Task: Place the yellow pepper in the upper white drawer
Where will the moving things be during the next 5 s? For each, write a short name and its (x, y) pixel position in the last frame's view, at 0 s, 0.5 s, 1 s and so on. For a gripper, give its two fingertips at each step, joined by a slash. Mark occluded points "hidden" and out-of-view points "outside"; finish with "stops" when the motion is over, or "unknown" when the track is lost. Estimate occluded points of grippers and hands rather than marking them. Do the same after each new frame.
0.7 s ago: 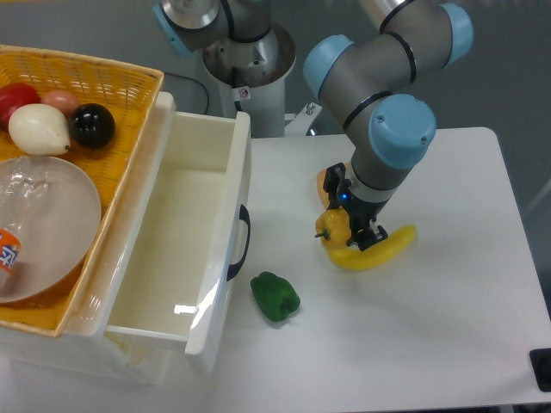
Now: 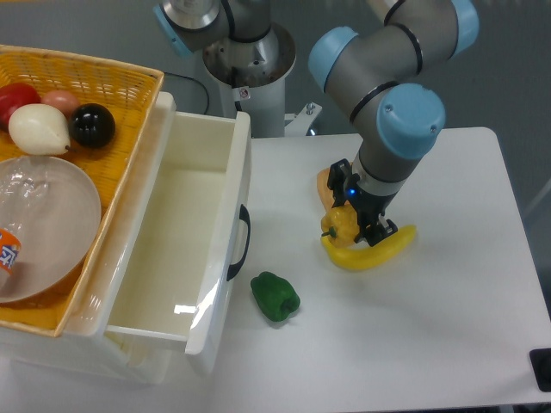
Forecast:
yellow bell pepper: (341, 224) (321, 209) (301, 195) (278, 187) (249, 186) (221, 186) (197, 208) (174, 242) (151, 275) (148, 295) (156, 305)
gripper: (352, 229)/(347, 222) (342, 213)/(336, 207) (318, 201)/(311, 195) (284, 179)/(276, 173) (235, 176)/(225, 168) (222, 187)/(212, 178) (216, 199)/(205, 189) (226, 211)/(198, 186) (224, 215)/(180, 175) (242, 216)/(199, 176) (300, 222)/(268, 183)

